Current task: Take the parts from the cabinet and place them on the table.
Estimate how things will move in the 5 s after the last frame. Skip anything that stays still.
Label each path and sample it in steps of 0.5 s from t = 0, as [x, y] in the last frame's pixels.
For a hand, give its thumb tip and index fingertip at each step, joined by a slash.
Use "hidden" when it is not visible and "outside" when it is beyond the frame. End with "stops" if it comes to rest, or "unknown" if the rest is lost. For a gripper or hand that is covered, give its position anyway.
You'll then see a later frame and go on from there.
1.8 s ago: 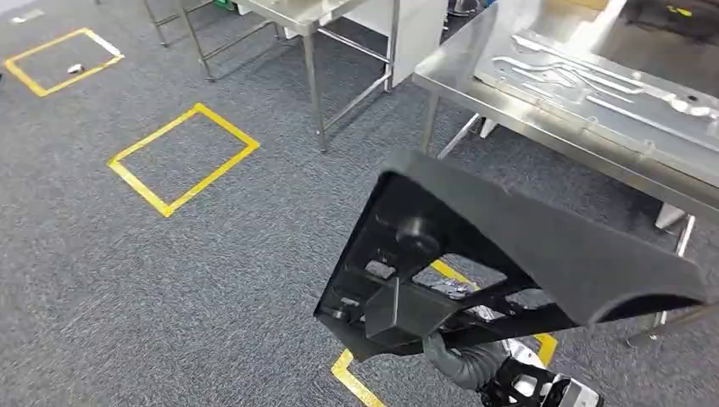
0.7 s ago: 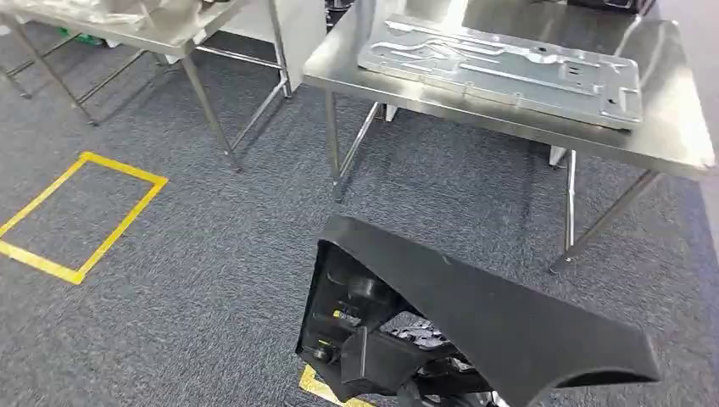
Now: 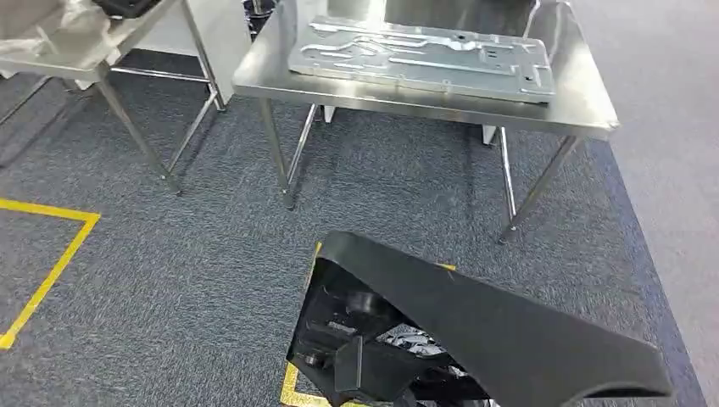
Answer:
black plastic plate holder: [444, 335] [452, 331] [454, 335] [455, 334] [456, 333] [474, 320] [490, 307] [497, 298] [499, 300] [495, 301] [494, 249]
right robot hand: [402, 392]/[389, 334] [404, 391]/[391, 329] [405, 389]/[391, 331] [404, 387]/[390, 329] [403, 386]/[391, 328] [408, 382]/[398, 321] [413, 376]/[406, 312] [416, 365]/[413, 302] [419, 364]/[416, 303] [421, 367]/[414, 305] [422, 325]/[413, 266]

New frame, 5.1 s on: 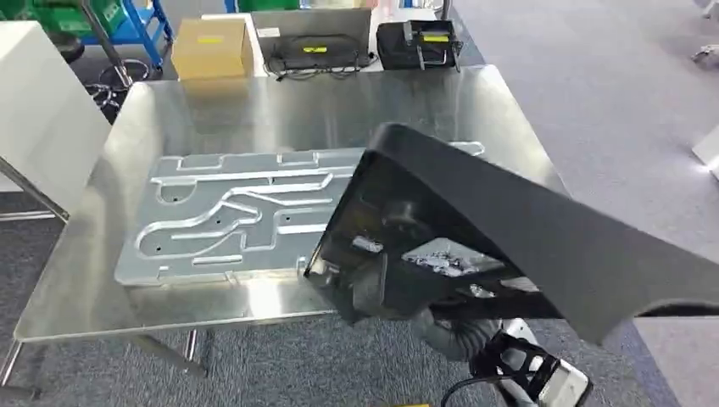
black plastic plate holder: [494, 236] [463, 51] [404, 56] [388, 167] [380, 189] [384, 192] [391, 195] [380, 186] [376, 166] [372, 145] [363, 122]
right robot hand: [422, 315]/[413, 256] [453, 134]/[472, 90] [425, 118]/[433, 73] [380, 190]/[379, 162] [357, 202]/[342, 167] [417, 206]/[411, 136] [537, 261]/[566, 149] [558, 333]/[599, 216] outside outside outside

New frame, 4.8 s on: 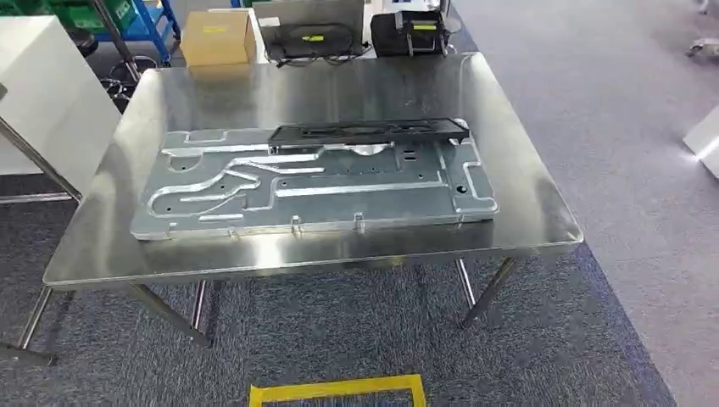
black plastic plate holder: [370, 133] [353, 107] [355, 89] [341, 69] [348, 56] [338, 43] [344, 30] [335, 15] hidden hidden hidden

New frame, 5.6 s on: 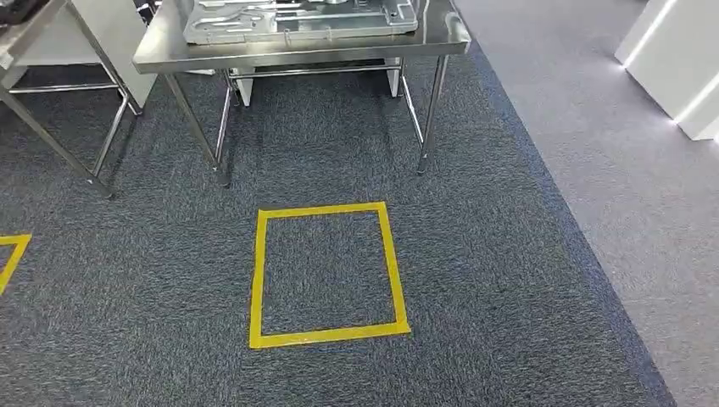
black plastic plate holder: hidden hidden hidden hidden hidden hidden [495, 6] [574, 18] [649, 30] [691, 37] hidden

